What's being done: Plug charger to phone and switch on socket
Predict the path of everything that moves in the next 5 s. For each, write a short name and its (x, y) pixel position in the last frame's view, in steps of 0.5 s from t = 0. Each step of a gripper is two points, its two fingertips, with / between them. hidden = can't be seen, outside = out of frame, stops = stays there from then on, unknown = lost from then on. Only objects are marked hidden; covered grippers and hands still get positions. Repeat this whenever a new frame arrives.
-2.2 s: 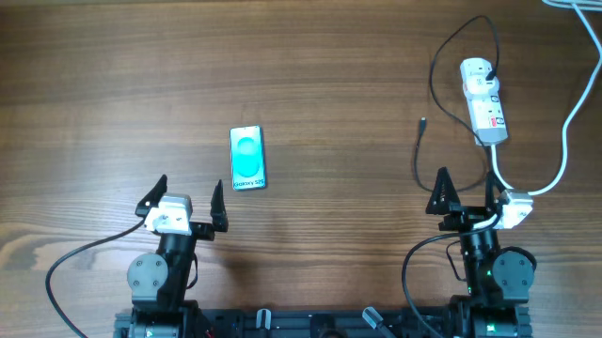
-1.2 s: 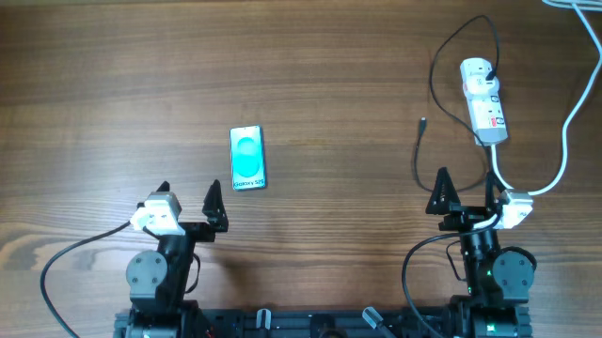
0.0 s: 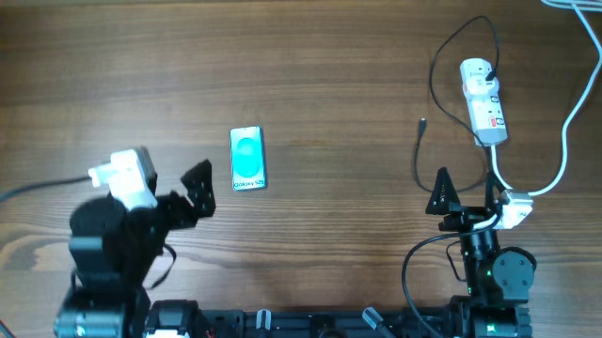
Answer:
robot's left gripper: (156, 171)/(206, 163) (178, 159)/(225, 151) (203, 166)/(247, 154) (234, 175)/(279, 169) (236, 170)/(280, 163) (235, 169)/(280, 161) (233, 167)/(276, 163) (221, 159)/(263, 156) (228, 162)/(263, 159) (234, 162)/(258, 160) (233, 156)/(259, 153)

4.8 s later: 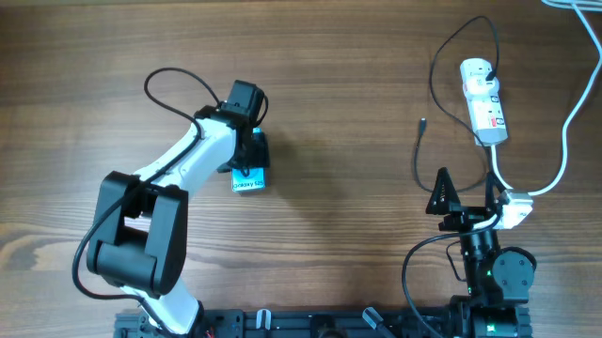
blue Galaxy S25 phone: (247, 158) (245, 147) (258, 166) (271, 164) (273, 164) (273, 162) (269, 153) (266, 144) (266, 138) (266, 135) (276, 131)
robot's left gripper: (234, 162)/(260, 160) (233, 151)/(260, 146) (250, 174)/(275, 160) (262, 175)/(281, 154) (264, 174)/(283, 153) (267, 177)/(285, 155) (257, 160)/(276, 141) (256, 148)/(279, 133) (253, 144)/(276, 130) (255, 146)/(275, 128) (268, 141)/(285, 119)
robot's right gripper: (443, 170)/(488, 172) (443, 170)/(488, 172) (443, 170)/(488, 172) (443, 170)/(488, 173) (443, 170)/(488, 173) (443, 170)/(488, 173) (443, 170)/(488, 172) (437, 170)/(465, 174) (406, 182)/(425, 190) (400, 153)/(428, 166) (328, 152)/(353, 148)

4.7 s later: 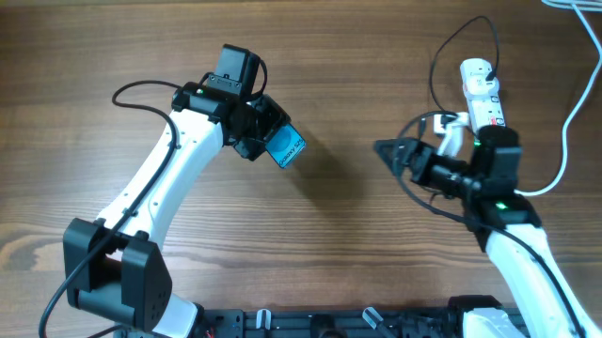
blue Galaxy S25 phone: (270, 133) (281, 129) (298, 129) (313, 133) (316, 131) (314, 131) (303, 138) (296, 140) (298, 137) (284, 134) (277, 136)
robot's left gripper: (266, 144)/(285, 123) (270, 141)/(287, 119) (292, 139)/(309, 117) (308, 141)/(326, 120) (308, 143)/(326, 121) (266, 127)/(298, 94) (209, 153)/(247, 119) (266, 151)/(286, 122) (294, 139)/(298, 133) (285, 131)/(286, 130) (273, 127)/(273, 126)
robot's right gripper: (376, 145)/(399, 153) (309, 147)/(337, 143) (308, 139)/(327, 139) (314, 139)/(322, 139) (319, 140)/(320, 140) (328, 134)/(328, 135) (311, 147)/(311, 149) (309, 145)/(308, 147) (309, 145)/(308, 147) (308, 144)/(307, 159) (322, 150)/(334, 166)

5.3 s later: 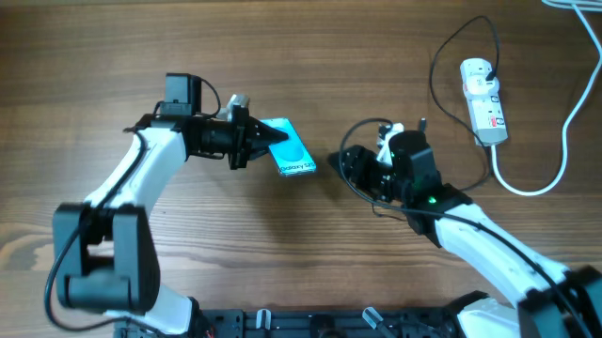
blue Galaxy S25 phone: (288, 146) (289, 150) (289, 152) (289, 153) (289, 154) (289, 154) (289, 154) (288, 146) (289, 128) (293, 111) (295, 100)
black charger cable plug: (422, 126) (422, 126) (422, 126) (422, 126) (422, 126) hidden hidden hidden (368, 164) (339, 168) (323, 161)
robot's left gripper: (286, 140)/(286, 139) (291, 143)/(291, 142) (291, 148)/(291, 147) (291, 148)/(291, 147) (291, 148)/(291, 147) (291, 148)/(291, 147) (291, 148)/(291, 147) (291, 142)/(291, 141) (291, 119)/(291, 119) (296, 103)/(296, 102) (297, 87)/(297, 87)
robot's right gripper: (333, 159)/(351, 171) (399, 174)/(426, 190) (406, 169)/(445, 193) (418, 142)/(452, 165) (410, 135)/(434, 147) (413, 124)/(430, 132) (421, 133)/(421, 133) (396, 151)/(397, 151) (372, 184)/(373, 184) (347, 176)/(347, 176) (325, 171)/(325, 171)

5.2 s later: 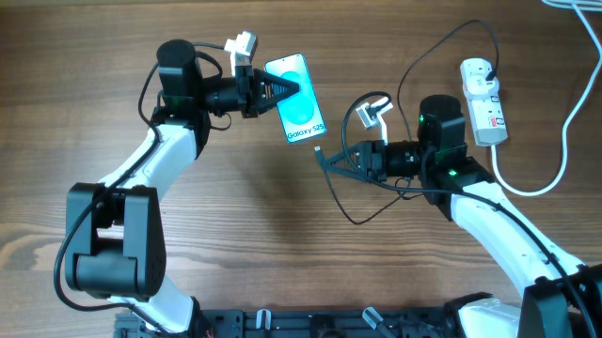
blue Galaxy S25 phone: (295, 98) (295, 99) (295, 99) (295, 99) (296, 99) (296, 99) (297, 97) (281, 90) (258, 84) (252, 84) (257, 87)
black charger cable plug: (320, 155) (316, 151) (311, 149) (310, 148) (310, 149) (309, 149) (311, 146) (328, 150) hidden hidden hidden
robot's left gripper: (298, 89)/(298, 89) (298, 89)/(298, 89) (298, 90)/(298, 90) (299, 90)/(299, 90) (300, 90)/(300, 90) (299, 90)/(299, 90) (298, 85)/(298, 85) (289, 82)/(289, 82) (254, 75)/(253, 75) stops
robot's right gripper: (324, 165)/(324, 165) (316, 162)/(316, 162) (314, 157)/(314, 157) (314, 157)/(314, 157) (315, 157)/(315, 157) (316, 155)/(316, 155) (317, 148)/(317, 148) (327, 157)/(328, 157) (374, 161)/(375, 161) (367, 151)/(375, 153) (370, 151)/(371, 151)

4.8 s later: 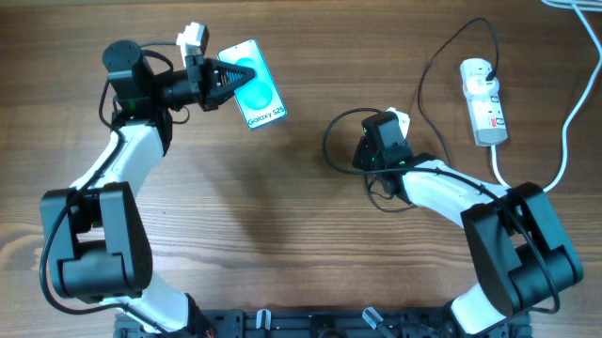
blue Galaxy S25 phone: (252, 84) (265, 91) (293, 89) (293, 88) (294, 89) (295, 91) (296, 91) (296, 90) (299, 93) (289, 91) (291, 92)
black charger cable plug: hidden (358, 159) (325, 160) (316, 146) (313, 146) (313, 142) (313, 142) (312, 142) (312, 145) (304, 143) (306, 145)
robot's left gripper: (254, 76)/(254, 75) (268, 83)/(268, 82) (296, 80)/(296, 80) (296, 79)/(296, 79) (297, 80)/(297, 80) (298, 82)/(298, 82) (298, 82)/(298, 81) (299, 82)/(299, 81) (302, 84)/(302, 83) (285, 80)/(285, 80) (296, 84)/(296, 84)
robot's right gripper: (372, 151)/(373, 151) (358, 160)/(358, 160) (327, 163)/(327, 163) (318, 149)/(318, 149) (315, 149)/(315, 149) (315, 144)/(315, 144) (315, 144)/(315, 144) (314, 143)/(314, 143) (313, 141)/(314, 141) (309, 146)/(312, 147) (301, 150)/(301, 150)

